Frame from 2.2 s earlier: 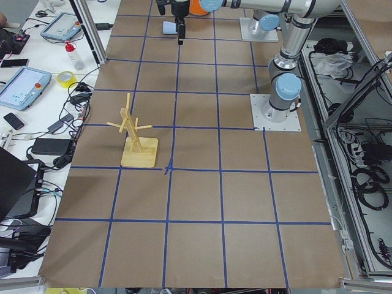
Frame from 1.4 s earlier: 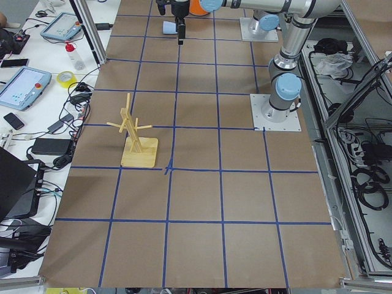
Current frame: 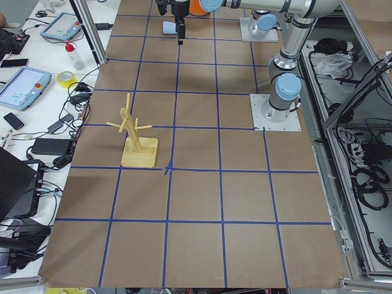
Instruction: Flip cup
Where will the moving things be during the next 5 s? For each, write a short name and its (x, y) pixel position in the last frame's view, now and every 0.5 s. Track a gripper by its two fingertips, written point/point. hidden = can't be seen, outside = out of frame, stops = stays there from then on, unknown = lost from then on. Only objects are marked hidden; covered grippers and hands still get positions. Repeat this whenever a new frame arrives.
robot's right gripper: (167, 13)/(168, 5) (165, 24)/(168, 17) (167, 31)/(169, 24) (168, 33)/(169, 26) (168, 34)/(168, 26) (168, 33)/(168, 26) (168, 33)/(169, 26) (167, 34)/(170, 27) (168, 34)/(170, 29) (168, 32)/(168, 30) (168, 36)/(168, 34)

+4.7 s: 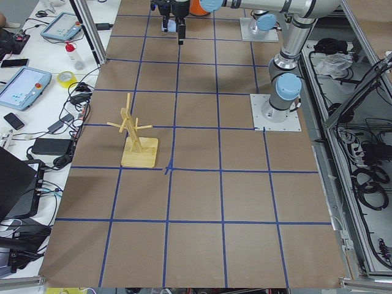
light blue cup: (169, 26) (170, 34) (172, 41) (175, 48) (179, 54) (179, 59) (178, 61) (178, 63) (177, 64) stops
robot's right gripper: (167, 32)/(168, 30) (170, 41)/(170, 38) (175, 50)/(173, 48) (179, 56)/(175, 53) (183, 61)/(179, 60) (183, 65)/(179, 65) (180, 68)/(176, 67) (180, 70)/(175, 69) (180, 70)/(176, 70) (181, 71)/(175, 70) (184, 71)/(173, 70)

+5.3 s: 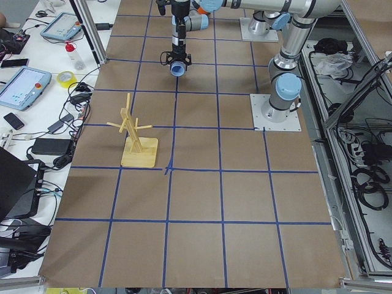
light blue cup: (178, 67) (178, 67) (178, 67) (178, 67) hidden hidden hidden hidden hidden (166, 65) (148, 69)
robot's left gripper: (181, 45)/(178, 34) (181, 45)/(178, 34) (181, 45)/(178, 34) (180, 48)/(177, 36) (178, 57)/(178, 43) (179, 70)/(179, 55) (177, 75)/(175, 60) (175, 69)/(173, 55) (176, 64)/(175, 60) (167, 58)/(167, 57) (145, 61)/(145, 60)
robot's right gripper: (186, 71)/(172, 70) (186, 70)/(172, 69) (186, 61)/(171, 60) (184, 42)/(170, 40) (185, 17)/(172, 14) outside outside outside stops

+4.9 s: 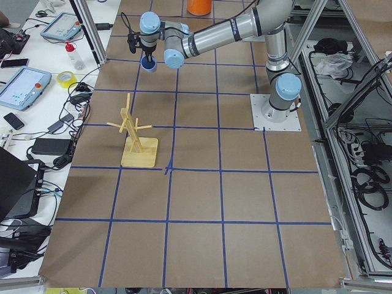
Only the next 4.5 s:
light blue cup: (149, 64) (143, 85) (142, 92) (142, 97) (144, 99) (145, 100) stops
robot's left gripper: (149, 57)/(149, 56) (143, 77)/(143, 77) (143, 86)/(143, 86) (145, 92)/(145, 91) (146, 93)/(146, 93) (146, 93)/(147, 92) (145, 93)/(148, 88) (148, 78)/(153, 67) (167, 55)/(172, 44) (176, 44)/(178, 32)

